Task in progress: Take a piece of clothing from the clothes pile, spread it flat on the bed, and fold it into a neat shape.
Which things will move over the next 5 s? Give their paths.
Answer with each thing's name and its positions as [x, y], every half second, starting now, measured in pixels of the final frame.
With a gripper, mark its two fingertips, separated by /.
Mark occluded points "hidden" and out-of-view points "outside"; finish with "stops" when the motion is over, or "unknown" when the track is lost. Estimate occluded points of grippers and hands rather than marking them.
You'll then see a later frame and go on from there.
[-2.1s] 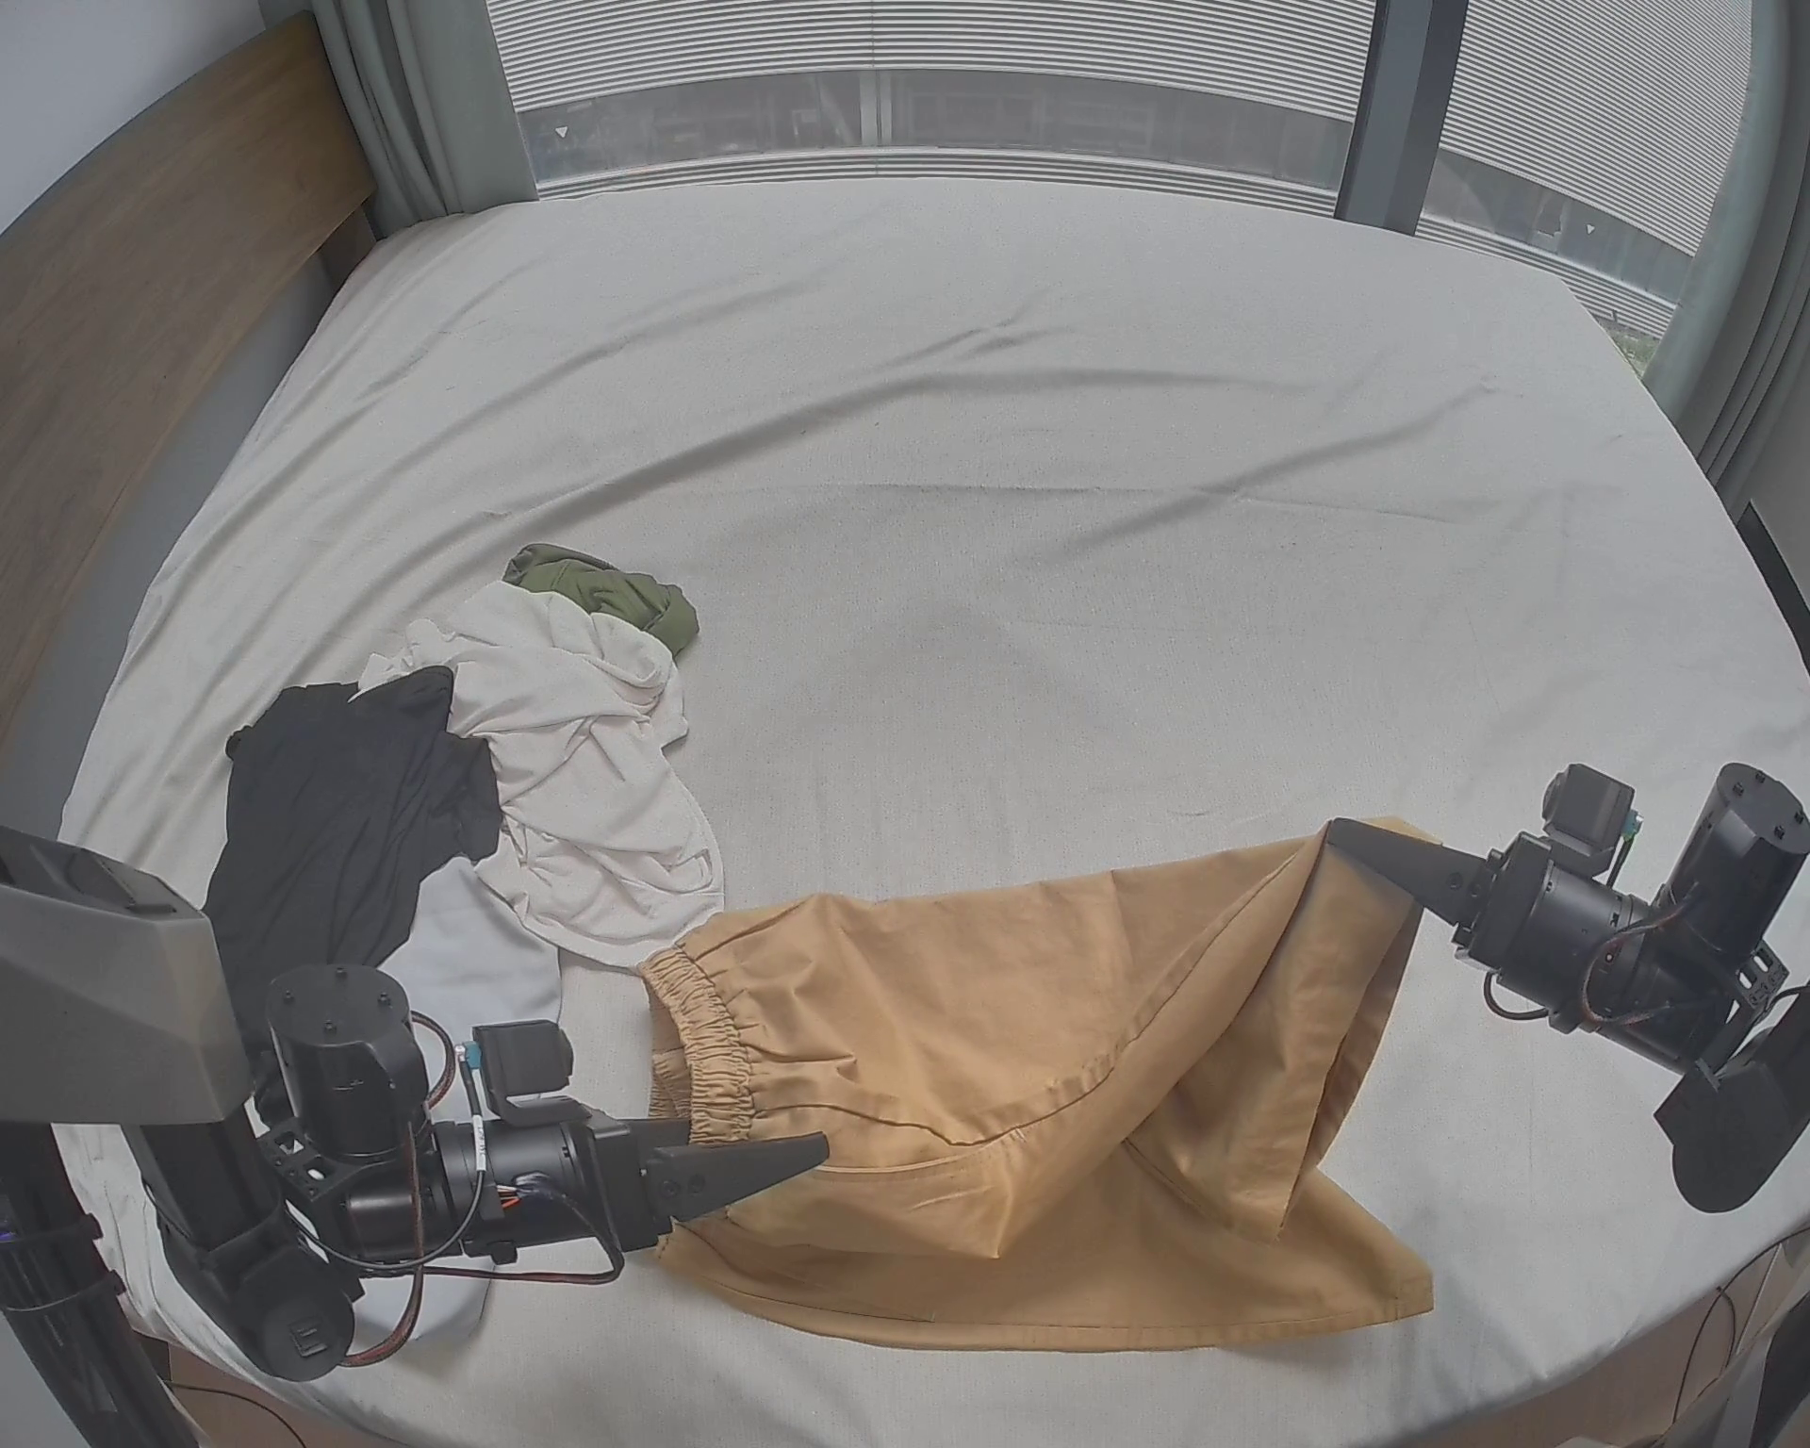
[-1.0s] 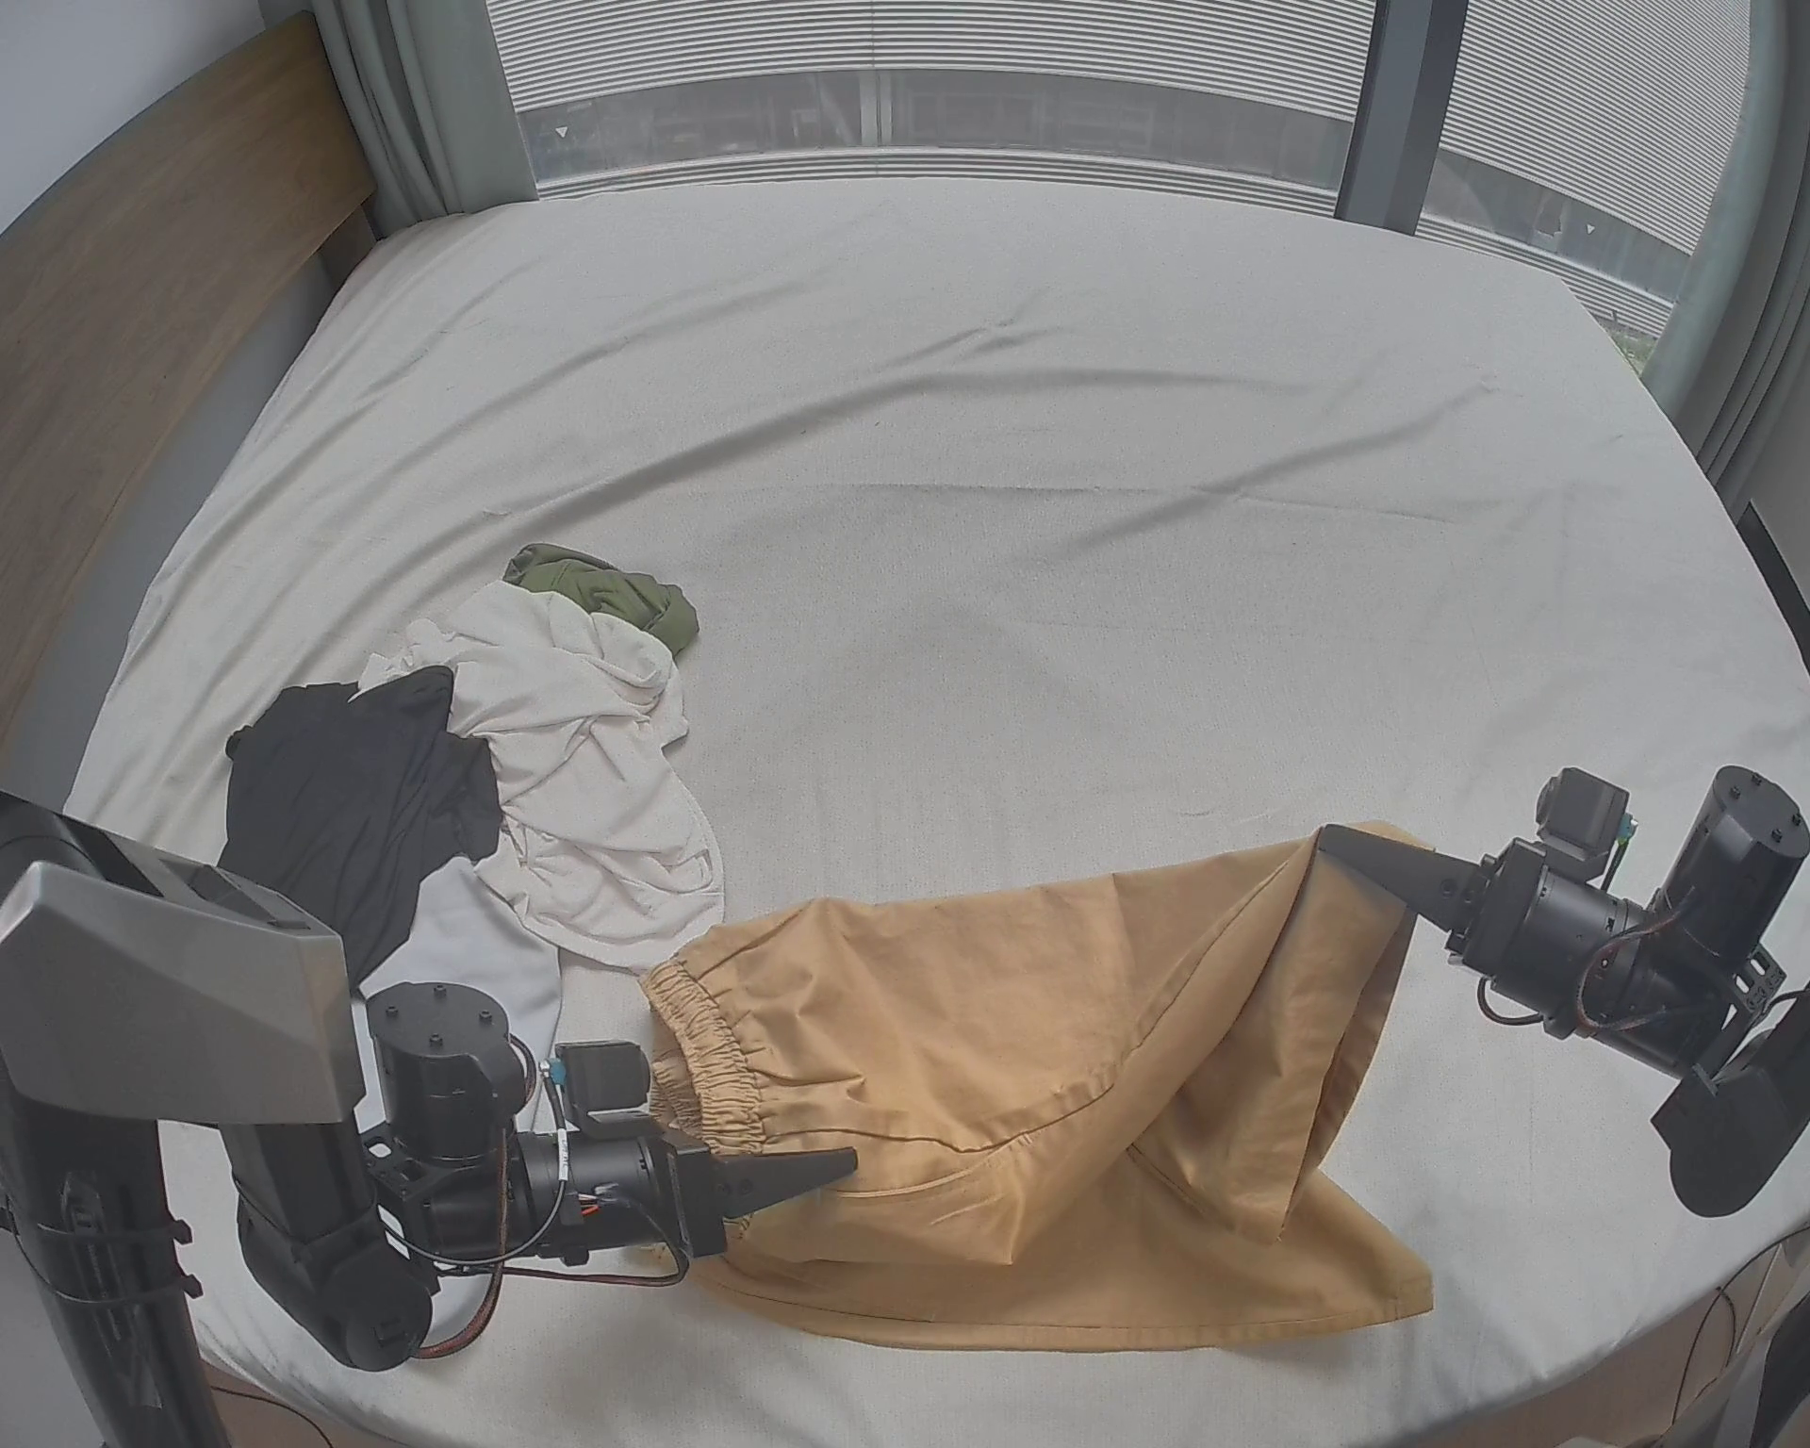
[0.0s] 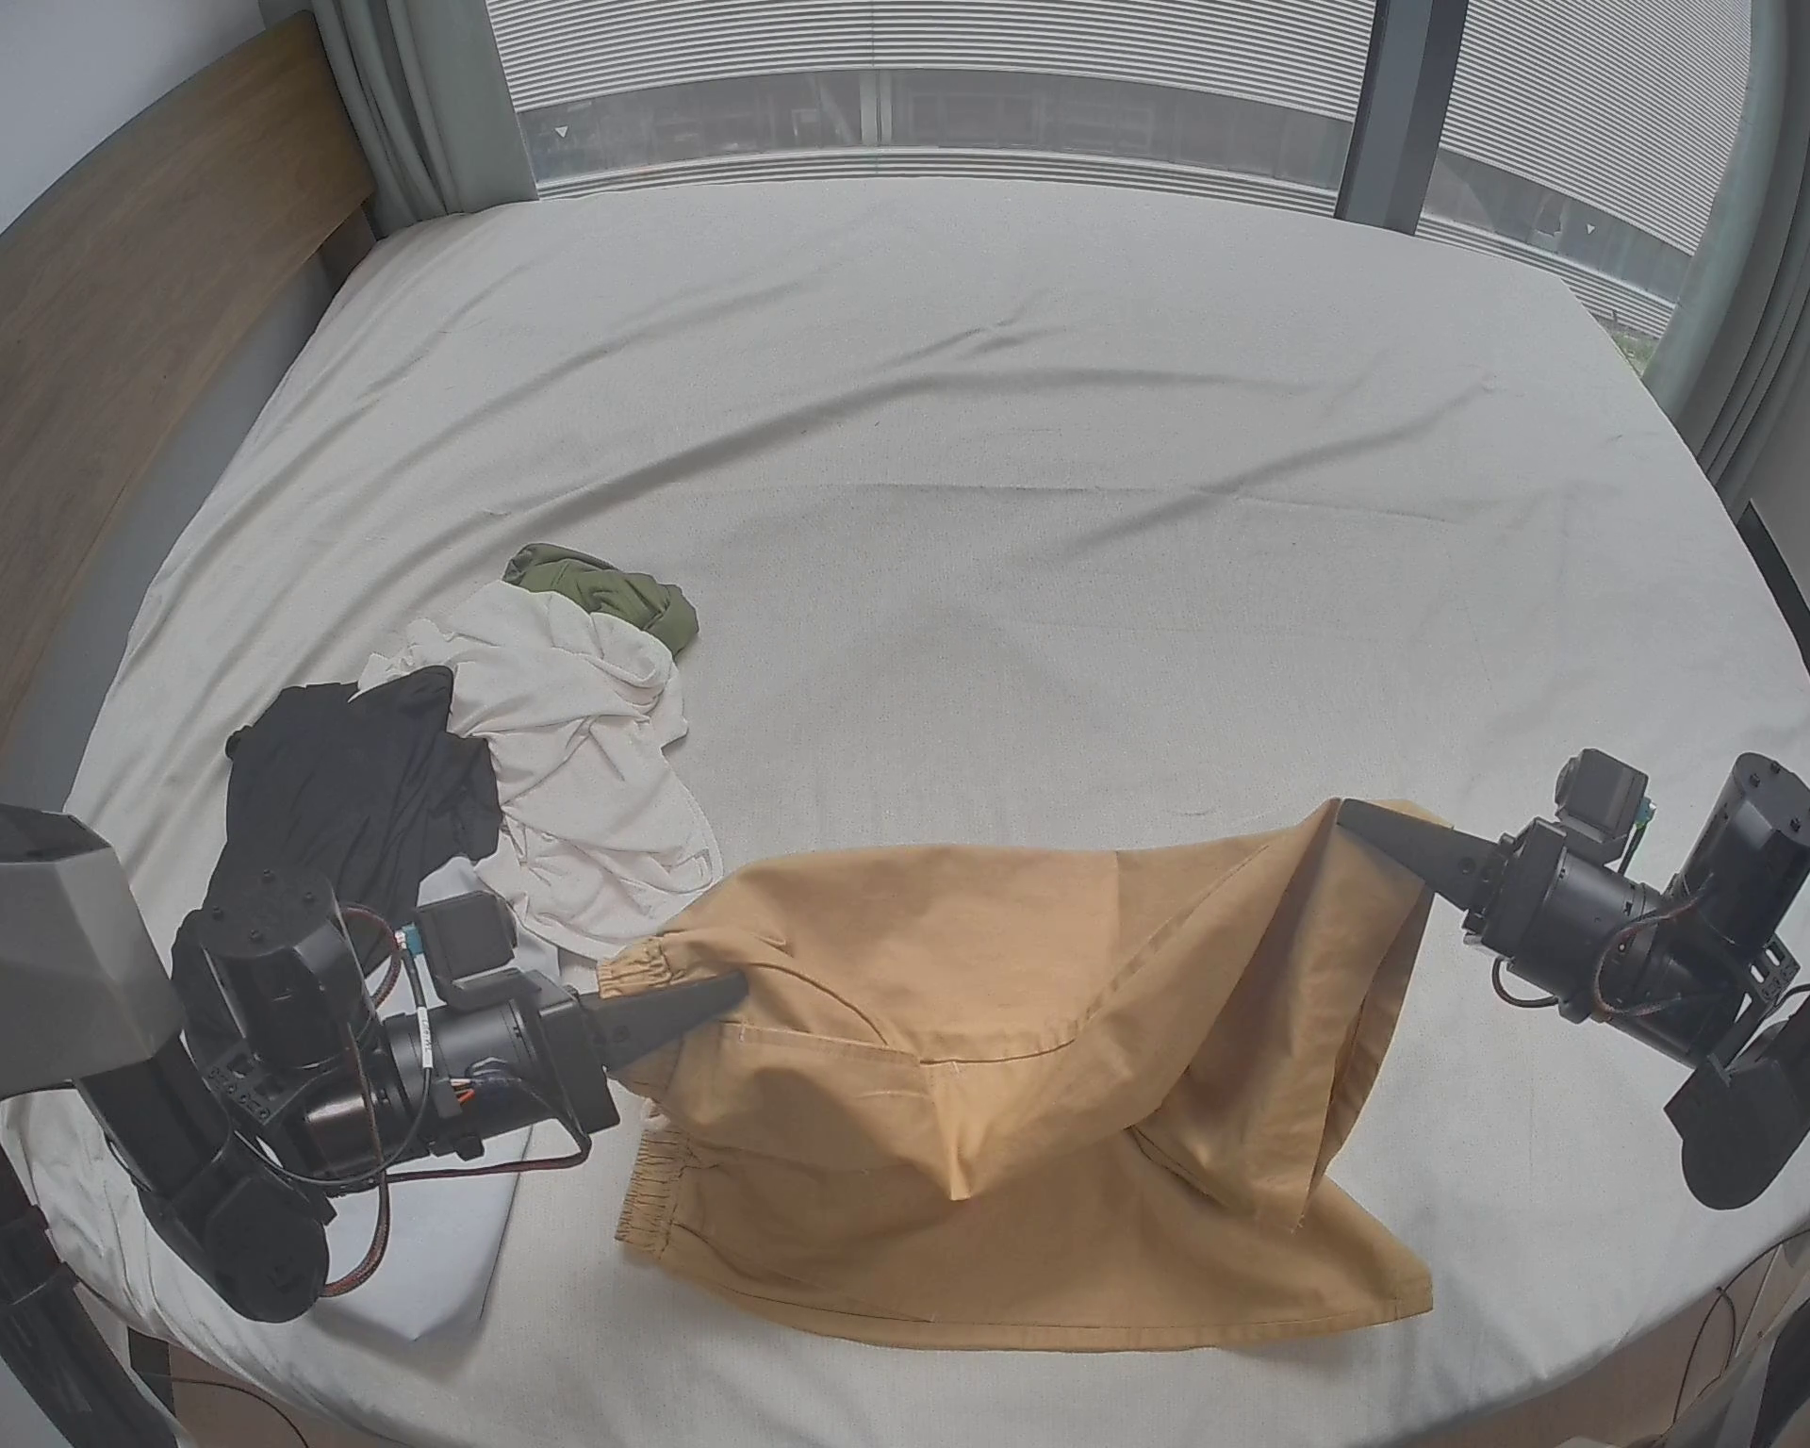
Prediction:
tan drawstring shorts: [1032, 1080] [1018, 1049] [1013, 1024] [1013, 998] [1006, 982] [1000, 966] [995, 951] stops
robot's left gripper: [730, 971]/[734, 973] [670, 875]/[674, 877] [645, 843]/[649, 844] [619, 799]/[623, 801] [588, 769]/[592, 771] [571, 749]/[574, 751] [548, 727]/[552, 728] [541, 722]/[545, 723] [537, 726]/[541, 728] [546, 713]/[550, 714] [579, 689]/[583, 689]
robot's right gripper: [1352, 798]/[1353, 799] [1379, 760]/[1379, 762] [1432, 694]/[1432, 696] [1461, 660]/[1461, 662] [1478, 641]/[1478, 643] [1496, 626]/[1496, 628] [1504, 619]/[1504, 621] [1508, 620]/[1508, 622] [1504, 623]/[1504, 626] [1480, 619]/[1480, 621] [1445, 618]/[1446, 620]

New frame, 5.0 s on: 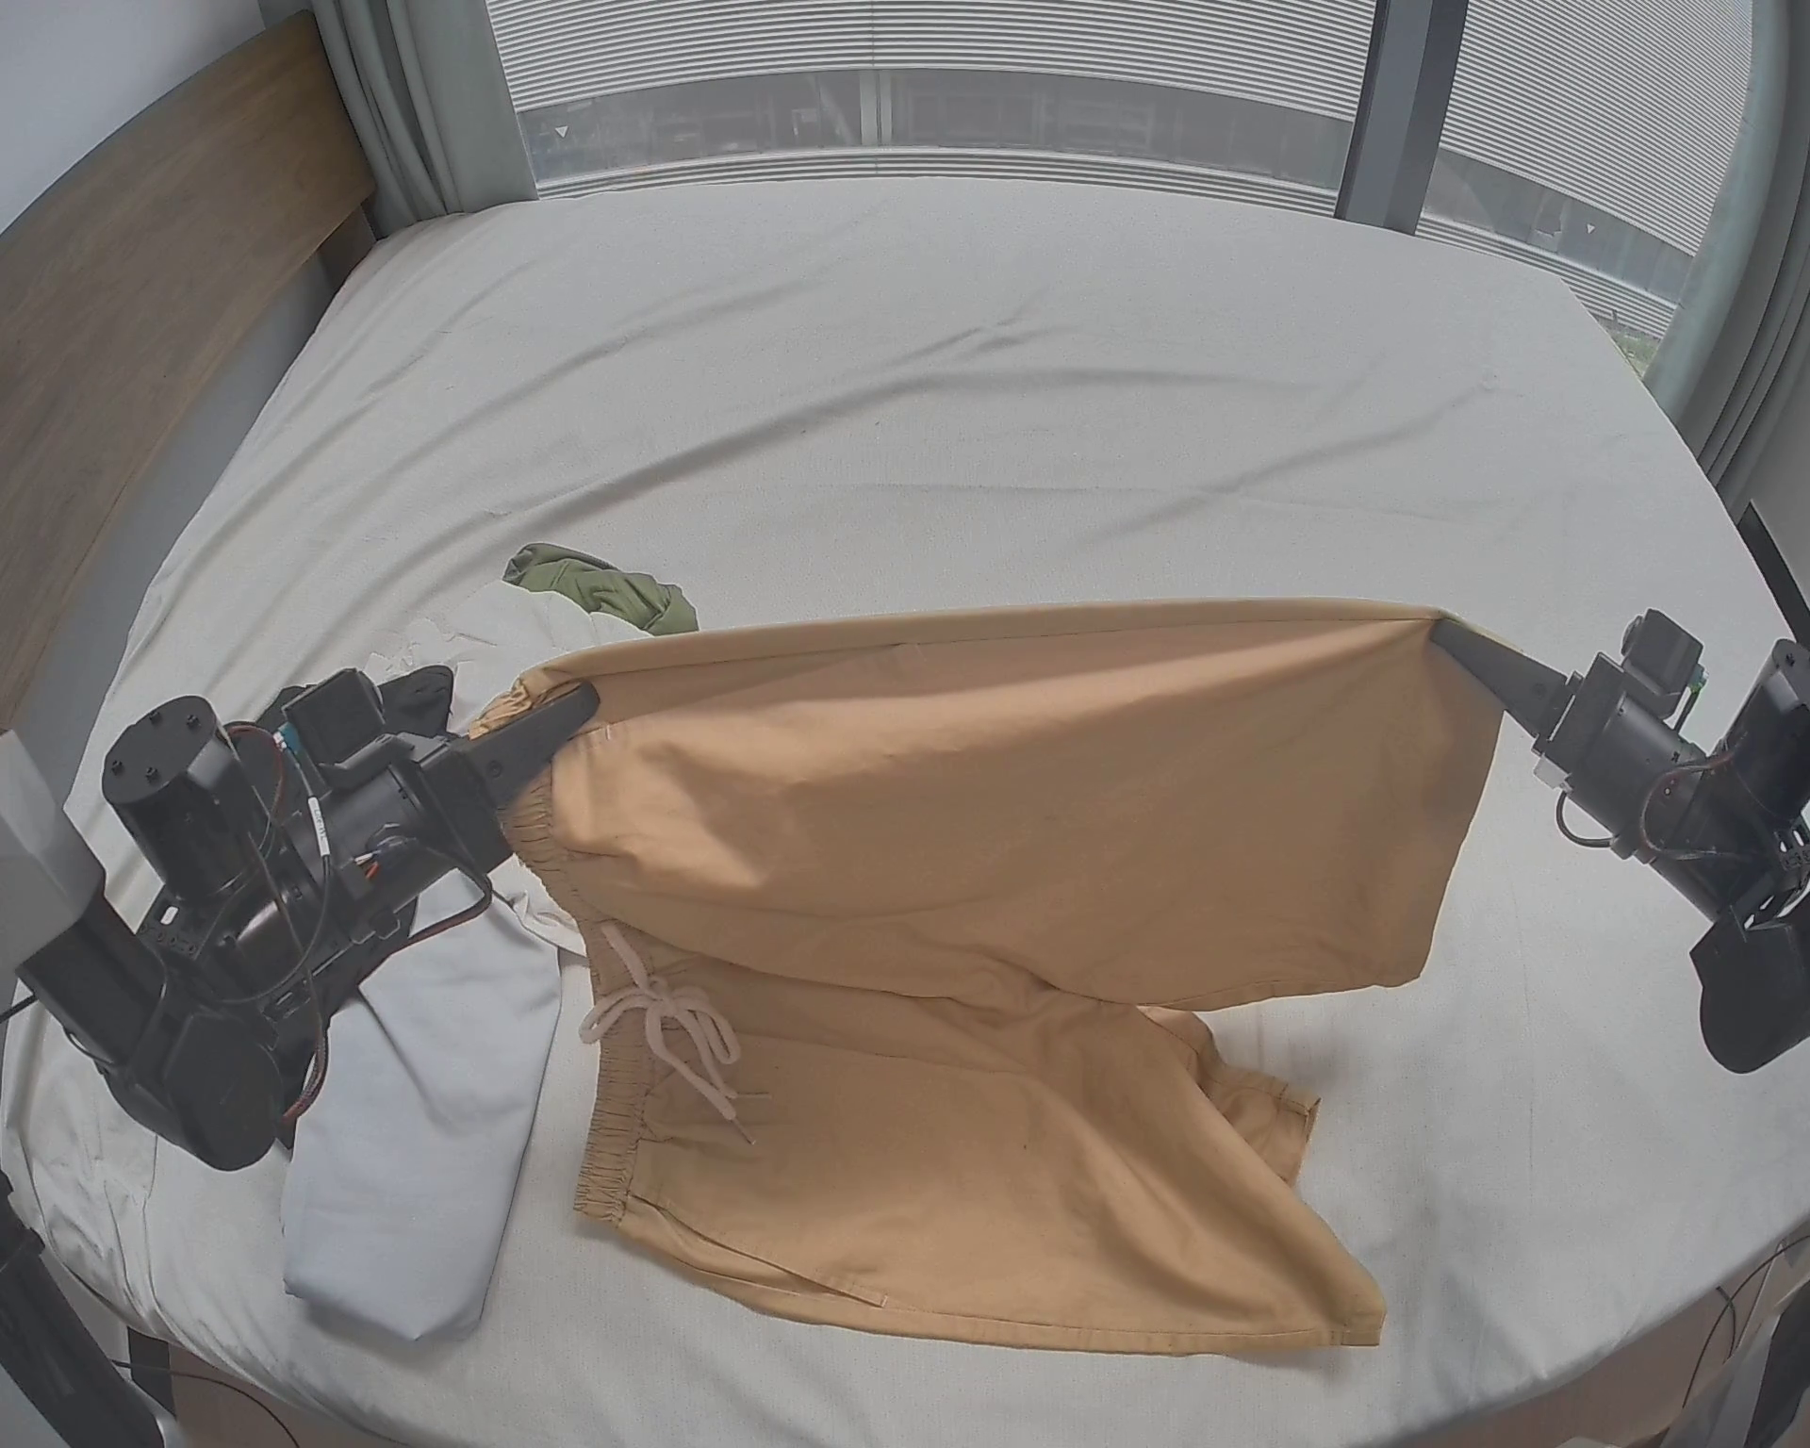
tan drawstring shorts: [987, 942] [990, 942] [994, 942] [995, 943] [993, 947] [964, 977] stops
robot's left gripper: [579, 689]/[583, 689] [612, 673]/[617, 673] [632, 652]/[637, 650] [641, 650]/[646, 649] [635, 652]/[644, 649] [612, 669]/[684, 636] [581, 792]/[658, 747] [506, 871]/[587, 854] [521, 900]/[608, 910] [534, 911]/[621, 926] [542, 926]/[630, 942]
robot's right gripper: [1445, 618]/[1446, 620] [1402, 617]/[1403, 619] [1367, 595]/[1368, 598] [1346, 604]/[1348, 607] [1353, 602]/[1355, 607] [1337, 656]/[1365, 700] [1340, 788]/[1382, 808] [1334, 902]/[1390, 894] [1295, 1063]/[1360, 1029] [1270, 1104]/[1336, 1069] [1258, 1116]/[1324, 1079]

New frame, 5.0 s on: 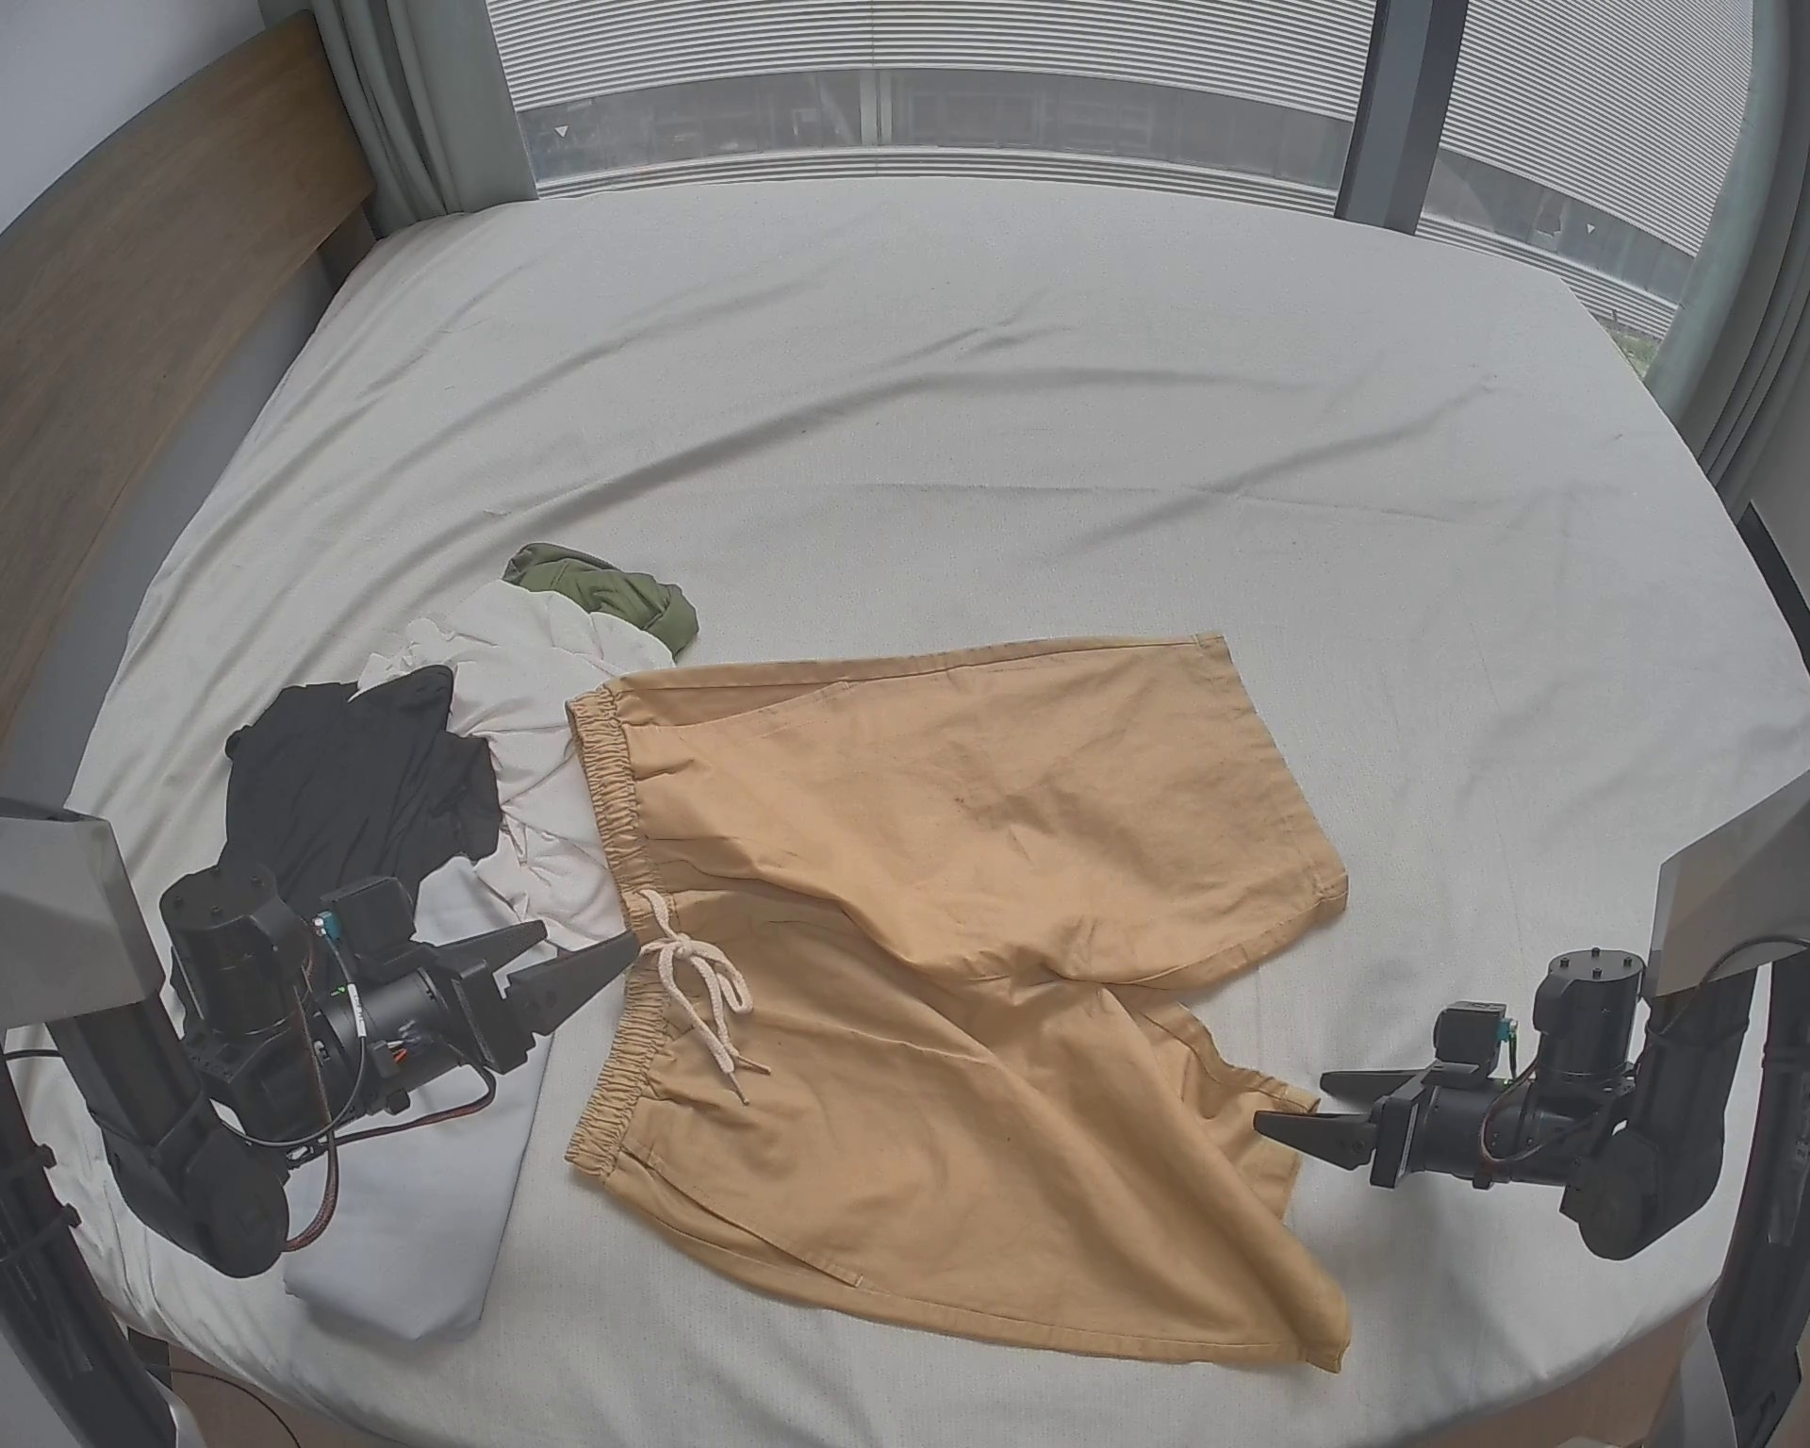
robot's left gripper: [542, 926]/[630, 942] [543, 927]/[632, 944] [548, 929]/[637, 946] [557, 942]/[646, 960] [559, 976]/[649, 994] [555, 1040]/[645, 1055] [556, 1121]/[646, 1133] [571, 1157]/[660, 1164] [583, 1141]/[657, 1144] [617, 1142]/[624, 1142] [619, 1125]/[626, 1126]
robot's right gripper: [1258, 1116]/[1324, 1079] [1275, 1109]/[1290, 1101] [1304, 1055]/[1307, 1054] [1365, 930]/[1369, 929] [1364, 927]/[1371, 927] [1379, 873]/[1437, 870] [1382, 866]/[1440, 862] [1380, 867]/[1438, 864] [1377, 870]/[1435, 866] [1368, 901]/[1427, 896] [1334, 1121]/[1402, 1087]

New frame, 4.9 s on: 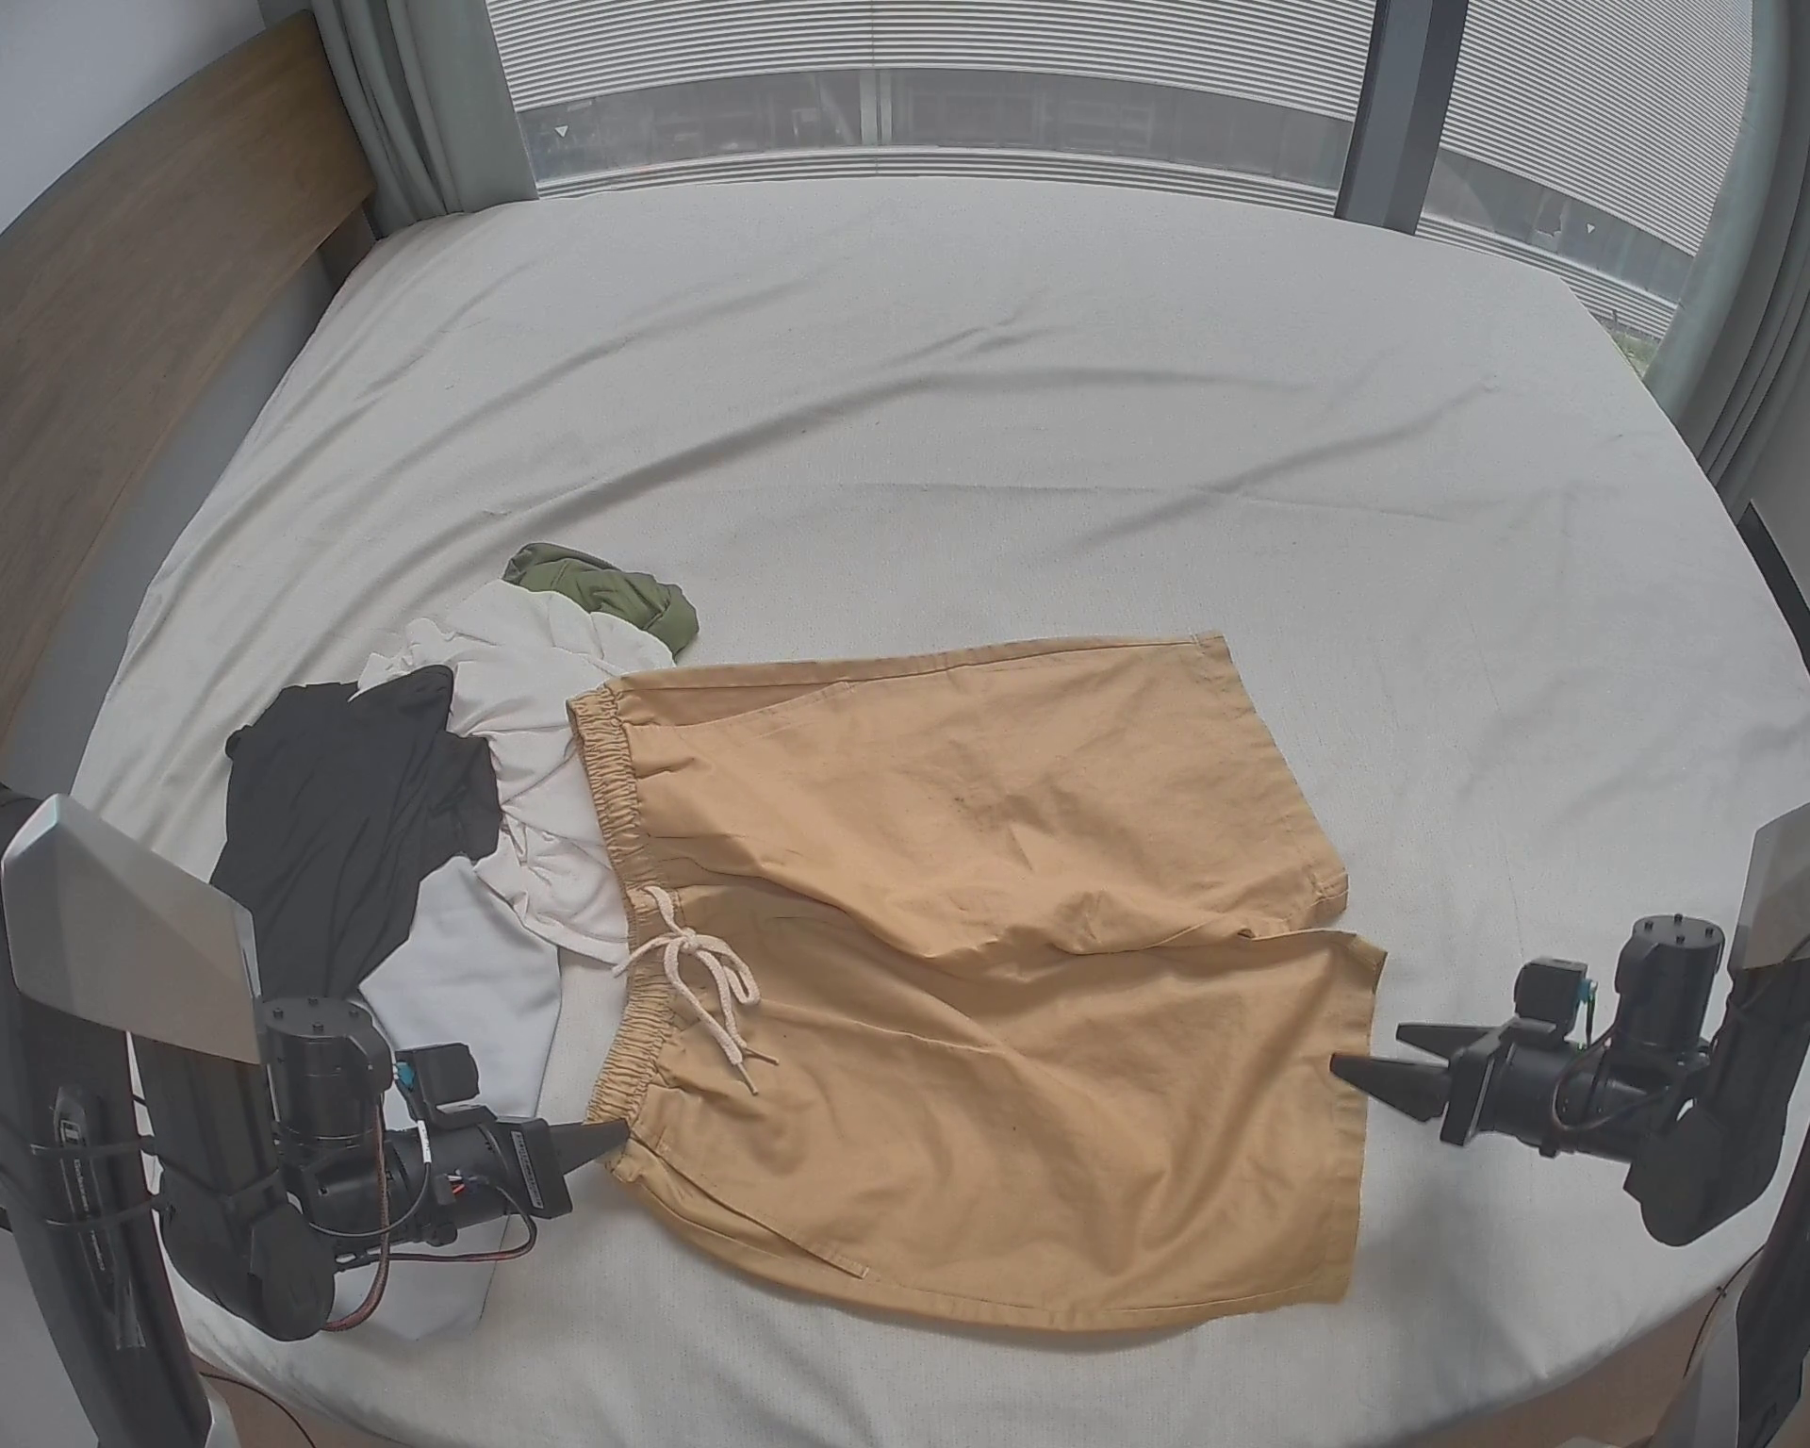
tan drawstring shorts: [981, 979] [981, 979] [981, 979] [982, 979] [984, 979] [984, 984] [984, 998] [984, 1029] [984, 1067] [980, 1091] [970, 1066]
robot's left gripper: [616, 1126]/[623, 1127] [625, 1128]/[633, 1128] [626, 1127]/[633, 1128] [629, 1128]/[637, 1129] [629, 1128]/[636, 1128] [621, 1178]/[628, 1179] [599, 1212]/[606, 1212] [577, 1252]/[584, 1253] [554, 1314]/[562, 1316] [540, 1338]/[548, 1340] [519, 1257]/[526, 1259]
robot's right gripper: [1337, 1077]/[1403, 1044] [1317, 1226]/[1386, 1191] [1292, 1286]/[1361, 1249] [1270, 1289]/[1339, 1250] [1309, 1273]/[1313, 1271] [1354, 1243]/[1357, 1241] [1365, 1243]/[1369, 1240] [1380, 1281]/[1384, 1278] [1393, 1312]/[1397, 1310] [1409, 1332]/[1413, 1328] [1434, 1179]/[1438, 1176]

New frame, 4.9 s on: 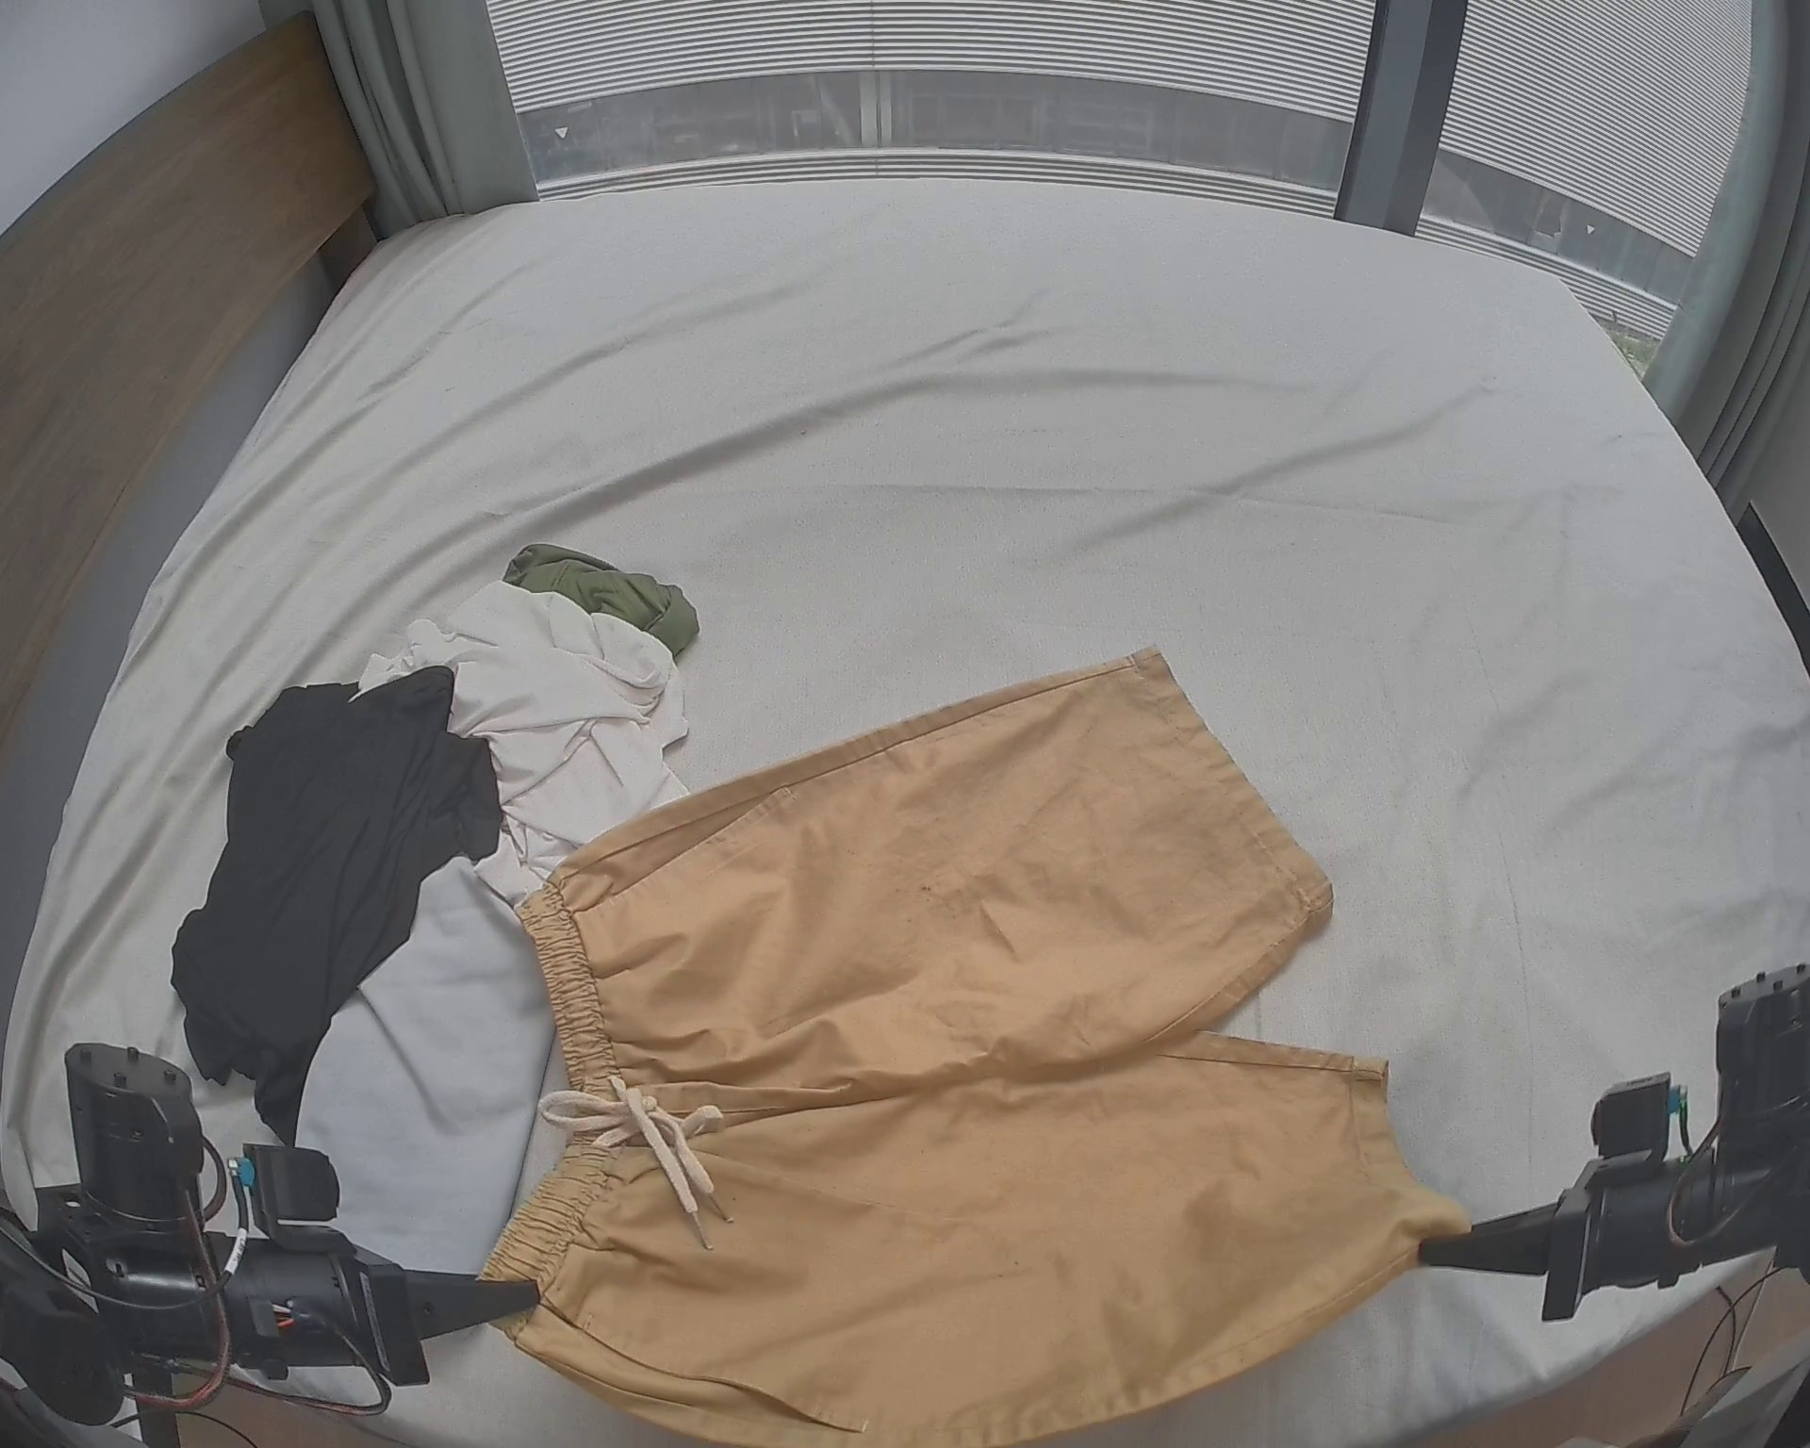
tan drawstring shorts: [976, 1077] [947, 1018] [956, 962] [956, 936] [956, 917] [956, 909] [951, 908] [945, 908] stops
robot's left gripper: [522, 1277]/[530, 1280] [508, 1161]/[514, 1161] [508, 1113]/[513, 1112] [499, 1086]/[505, 1084] [498, 1050]/[503, 1047] [504, 1023]/[509, 1019] [514, 1006]/[519, 1001] [519, 974]/[524, 969] [511, 993]/[545, 959] [486, 987]/[543, 917] [540, 1007]/[595, 983]
robot's right gripper: [1429, 1224]/[1432, 1221] [1445, 1008]/[1447, 1007] [1428, 850]/[1432, 850] [1409, 784]/[1413, 785] [1362, 729]/[1366, 730] [1319, 689]/[1322, 690] [1280, 667]/[1285, 668] [1248, 647]/[1252, 649] [1204, 628]/[1271, 651] [1222, 698]/[1303, 724] [1298, 833]/[1365, 854]

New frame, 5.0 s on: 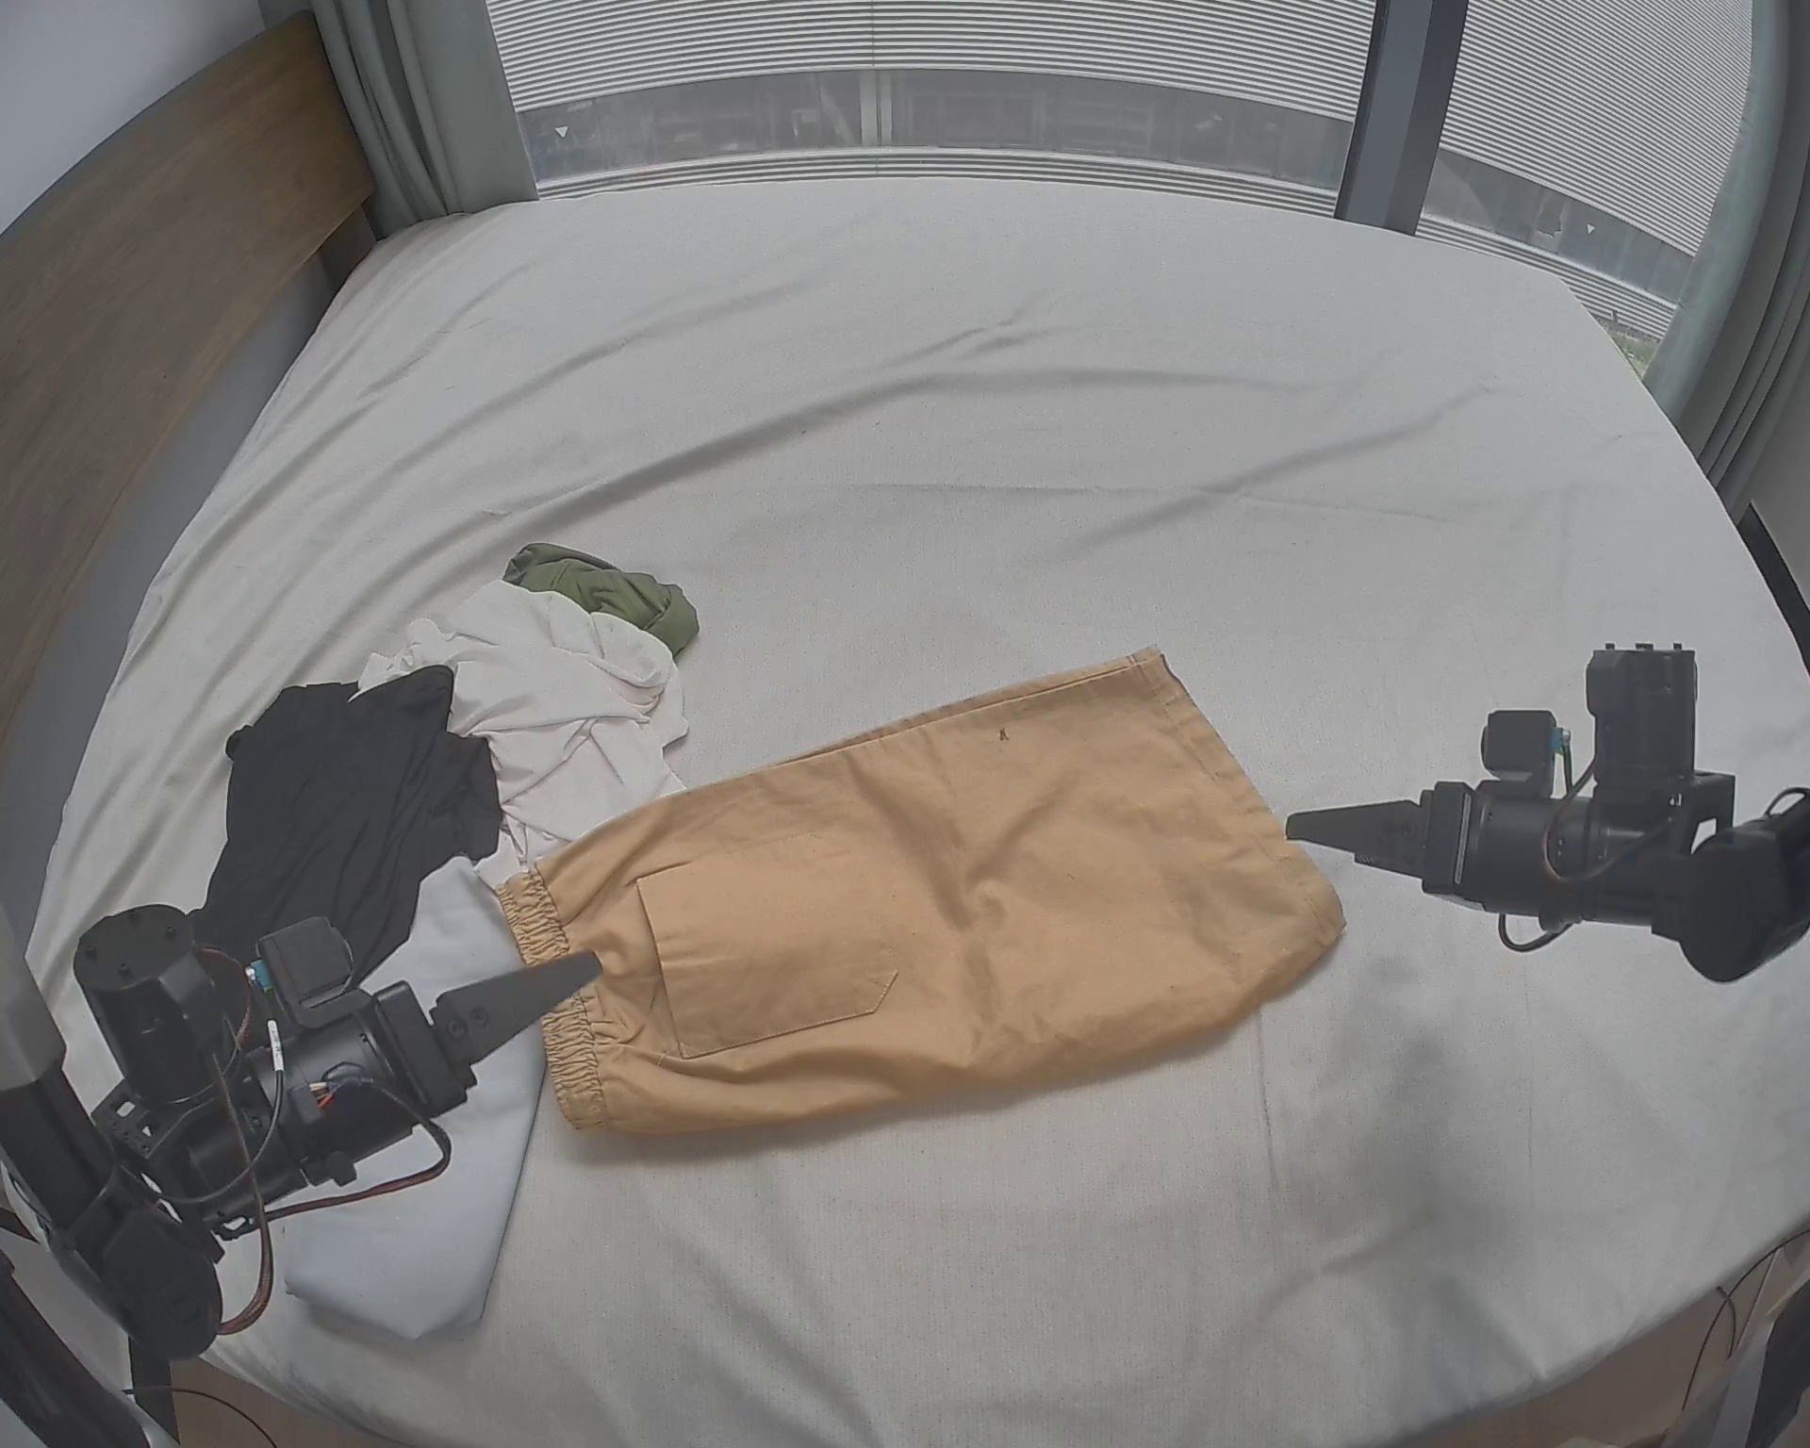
tan drawstring shorts: [936, 902] [936, 902] [936, 902] [936, 902] [936, 902] [936, 902] [936, 902] [939, 912] [954, 938] [987, 991] [1032, 1043]
robot's left gripper: [540, 1007]/[595, 983] [533, 1019]/[579, 1044] [539, 1028]/[588, 1050] [534, 1026]/[583, 1046] [528, 1020]/[581, 1044] [498, 990]/[588, 1058] [493, 989]/[582, 1053] [498, 1001]/[587, 1060] [504, 1012]/[593, 1069] stops
robot's right gripper: [1298, 833]/[1365, 854] [1291, 950]/[1356, 957] [1251, 967]/[1318, 987] [1232, 949]/[1298, 970] [1209, 899]/[1272, 925] [1160, 905]/[1230, 927] [1144, 903]/[1213, 922] [1185, 963]/[1190, 965] [1223, 1018]/[1228, 1018] [1253, 1119]/[1259, 1118] [1315, 1173]/[1320, 1172]

